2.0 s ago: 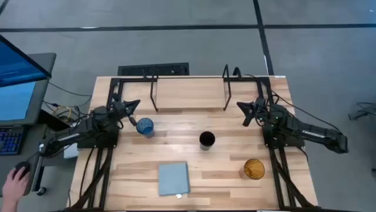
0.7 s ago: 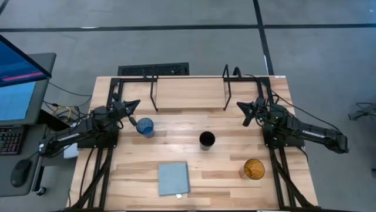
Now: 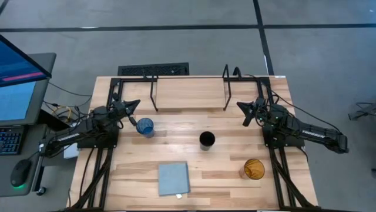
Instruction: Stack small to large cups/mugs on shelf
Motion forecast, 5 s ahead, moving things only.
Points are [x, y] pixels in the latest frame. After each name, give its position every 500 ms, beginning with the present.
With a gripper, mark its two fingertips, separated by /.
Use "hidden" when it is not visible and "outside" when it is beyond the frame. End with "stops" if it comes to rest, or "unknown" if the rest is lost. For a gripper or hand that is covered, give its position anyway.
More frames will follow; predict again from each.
right gripper: [237, 103]/[244, 125] [237, 103]/[244, 125] [237, 102]/[244, 125] [238, 101]/[243, 124] [238, 100]/[243, 123] [253, 87]/[253, 112] [256, 85]/[257, 109] [257, 88]/[260, 110] [257, 90]/[262, 111] [258, 94]/[262, 115] [259, 97]/[261, 118]

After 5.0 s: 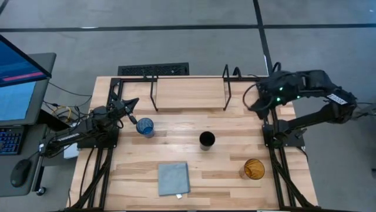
amber plastic cup: [252, 170] [252, 170] [252, 170] hidden [252, 170] [252, 170] [252, 170] [251, 169] [250, 167] [241, 152] [227, 119]
right gripper: [259, 97]/[261, 118] [251, 125]/[255, 146] [250, 154]/[259, 171] [247, 159]/[257, 176] [247, 158]/[257, 175] [246, 158]/[256, 175] [246, 160]/[254, 175] [247, 163]/[253, 174] [248, 164]/[252, 171] [243, 148]/[246, 155] [235, 114]/[236, 120]

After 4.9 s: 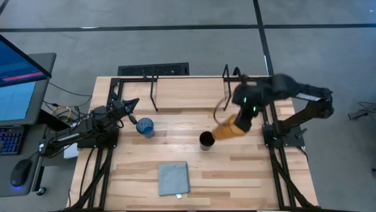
amber plastic cup: [230, 128] [219, 82] [211, 79] [212, 79] [213, 83] [216, 87] [217, 87] [215, 86] stops
right gripper: [237, 122]/[239, 129] [224, 78]/[226, 84] [214, 72]/[213, 78] [216, 71]/[214, 77] [217, 75]/[214, 80] [219, 79]/[216, 84] [221, 80]/[217, 85] [219, 79]/[216, 83] [219, 78]/[216, 83] stops

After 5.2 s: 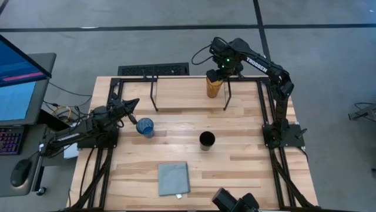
right gripper: [221, 74]/[213, 82] [222, 71]/[211, 82] [225, 59]/[214, 70] [230, 67]/[226, 82] [223, 94]/[224, 110] [217, 107]/[218, 123] [211, 120]/[212, 137] [208, 129]/[208, 145] [207, 132]/[207, 145] [207, 137]/[207, 143] [209, 134]/[209, 140]

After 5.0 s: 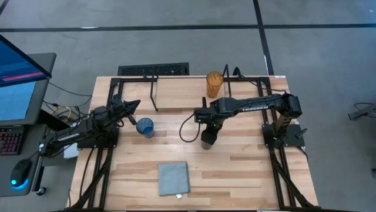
small dark grey cup: [208, 140] [202, 119] [195, 96] [193, 92] stops
right gripper: [209, 134]/[209, 140] [204, 113]/[204, 119] [199, 91]/[199, 97] [196, 87]/[196, 93] [196, 90]/[194, 95] stops

